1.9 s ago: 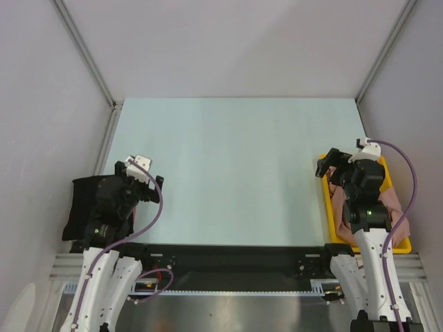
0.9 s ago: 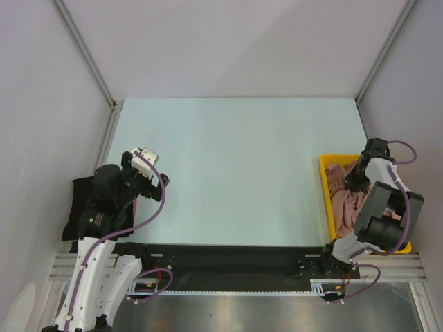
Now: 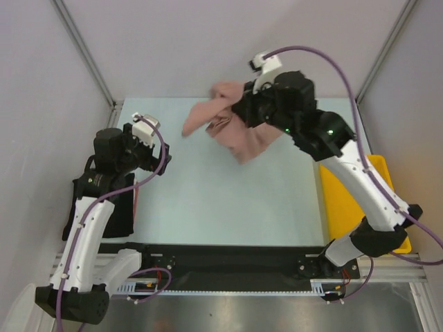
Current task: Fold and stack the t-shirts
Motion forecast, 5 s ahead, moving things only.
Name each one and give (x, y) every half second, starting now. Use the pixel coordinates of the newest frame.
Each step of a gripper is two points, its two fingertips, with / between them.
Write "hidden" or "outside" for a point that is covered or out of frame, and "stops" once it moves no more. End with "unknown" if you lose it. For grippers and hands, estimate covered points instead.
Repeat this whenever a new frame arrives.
pink t-shirt: (239, 123) (245, 176) (246, 187) (246, 187) (249, 185) (251, 181) (241, 161) (234, 126) (234, 102) (211, 160) (218, 172)
robot's left gripper: (148, 144)/(171, 156) (148, 152)/(170, 164) (186, 174)/(199, 190) (196, 169)/(210, 180) (197, 173)/(208, 180) (199, 173)/(199, 173) (141, 128)/(141, 128) (142, 85)/(142, 85) (111, 57)/(111, 57) (193, 155)/(193, 155) (240, 206)/(240, 206)
robot's right gripper: (236, 106)/(236, 106) (275, 164)/(288, 165) (280, 169)/(294, 170) (274, 178)/(275, 178) (291, 171)/(291, 171) (306, 168)/(306, 168) (349, 125)/(349, 125) (318, 64)/(318, 64) (339, 32)/(339, 32) (270, 106)/(270, 106) (290, 123)/(302, 128)

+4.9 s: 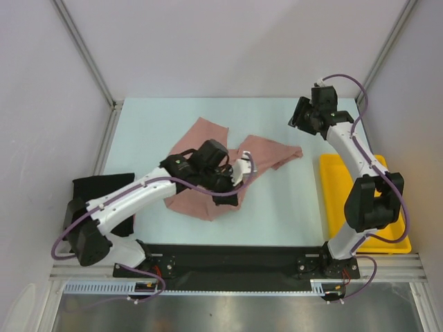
pink t-shirt: (218, 172) (217, 178) (217, 180) (221, 180) (225, 191) (224, 197) (224, 197) (223, 197) (215, 176) (233, 182) (275, 210)
robot's left gripper: (238, 204)/(238, 204) (231, 169)/(236, 191) (172, 157)/(190, 165) (181, 176)/(181, 176) (202, 225)/(202, 225) (243, 220)/(237, 241) (209, 159)/(218, 174) (178, 150)/(194, 160) (161, 147)/(179, 154) (140, 140)/(161, 144) (160, 149)/(177, 158)
robot's right gripper: (290, 123)/(301, 128) (280, 155)/(294, 160) (241, 210)/(259, 209) (248, 222)/(248, 222) (254, 160)/(254, 160) (253, 134)/(263, 136) (254, 180)/(278, 185) (252, 213)/(252, 213) (223, 153)/(223, 153) (249, 133)/(249, 133) (292, 156)/(309, 160)

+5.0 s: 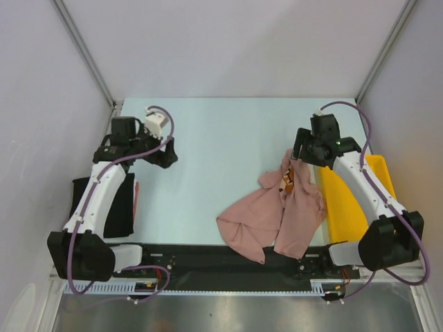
pink t-shirt: (278, 211) (278, 211) (277, 210) (255, 195) (249, 190) (250, 190) (247, 176) (232, 147) (212, 95) (237, 61) (236, 145)
robot's left gripper: (160, 149)/(177, 158) (215, 195)/(221, 215) (226, 210)/(226, 210) (192, 144)/(192, 144) (165, 158)/(176, 170) (167, 176)/(172, 192) (167, 182)/(167, 182) (136, 117)/(136, 117) (115, 46)/(115, 46) (109, 40)/(109, 40) (148, 182)/(148, 182)
robot's right gripper: (292, 156)/(309, 161) (306, 189)/(321, 195) (303, 198)/(316, 205) (295, 199)/(309, 205) (295, 204)/(310, 213) (300, 219)/(314, 230) (300, 199)/(300, 199) (318, 116)/(318, 116) (307, 42)/(307, 42) (341, 19)/(341, 19) (307, 181)/(307, 181)

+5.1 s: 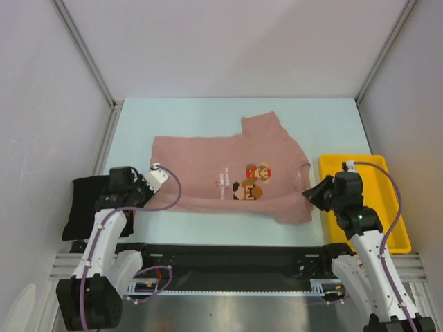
pink t-shirt: (235, 171) (234, 177) (234, 174) (234, 174) (234, 174) (234, 174) (230, 183) stops
robot's left gripper: (149, 195)/(149, 195) (150, 199)/(150, 199) (152, 190)/(152, 190) (145, 177)/(153, 184) (152, 202)/(160, 214) (155, 205)/(155, 205) (152, 218)/(152, 218) (151, 169)/(165, 185) (146, 156)/(161, 158) (150, 156)/(158, 157) (154, 155)/(154, 155)
robot's right gripper: (305, 193)/(305, 193) (299, 193)/(299, 193) (294, 178)/(294, 178) (294, 168)/(302, 172) (303, 198)/(312, 203) (307, 209)/(307, 209) (310, 215)/(310, 215) (291, 157)/(308, 166) (275, 134)/(286, 138) (273, 136)/(274, 137) (279, 144)/(279, 144)

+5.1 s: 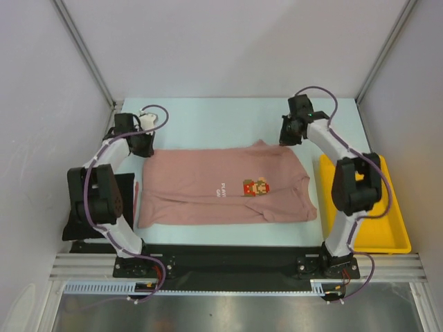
pink t-shirt: (228, 185) (227, 197) (227, 195) (227, 189) (227, 198) (227, 199) (227, 199) (227, 199) (227, 199) (227, 197) (226, 184)
robot's left gripper: (153, 153)/(153, 153) (152, 172)/(152, 172) (150, 166)/(150, 166) (150, 157)/(150, 157) (150, 187)/(156, 193) (147, 178)/(153, 188) (154, 178)/(157, 184) (155, 177)/(158, 183) (156, 183)/(158, 186) (157, 173)/(157, 173) (149, 141)/(149, 141)
robot's right gripper: (281, 144)/(281, 144) (292, 190)/(292, 190) (289, 173)/(289, 173) (293, 162)/(293, 162) (296, 192)/(296, 192) (295, 190)/(295, 190) (295, 191)/(295, 191) (296, 191)/(296, 191) (296, 192)/(296, 192) (296, 177)/(296, 177) (297, 142)/(297, 142)

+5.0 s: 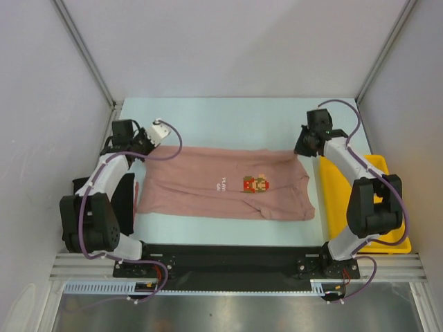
pink t-shirt: (226, 183) (226, 193) (226, 194) (226, 193) (226, 193) (229, 183) (233, 181) (237, 181) (237, 181) (237, 177) (236, 174)
robot's left gripper: (150, 147)/(150, 147) (151, 181)/(151, 181) (147, 178)/(154, 193) (147, 163)/(155, 170) (148, 176)/(156, 184) (167, 198)/(171, 210) (206, 215)/(207, 228) (201, 220)/(202, 241) (190, 211)/(192, 234) (191, 212)/(194, 234) (194, 209)/(197, 231)
robot's right gripper: (297, 152)/(297, 152) (298, 192)/(298, 192) (295, 193)/(305, 198) (307, 209)/(307, 209) (304, 207)/(304, 207) (284, 147)/(284, 147) (262, 122)/(262, 122) (265, 112)/(272, 116) (271, 127)/(276, 131) (263, 115)/(263, 115) (260, 103)/(270, 113)

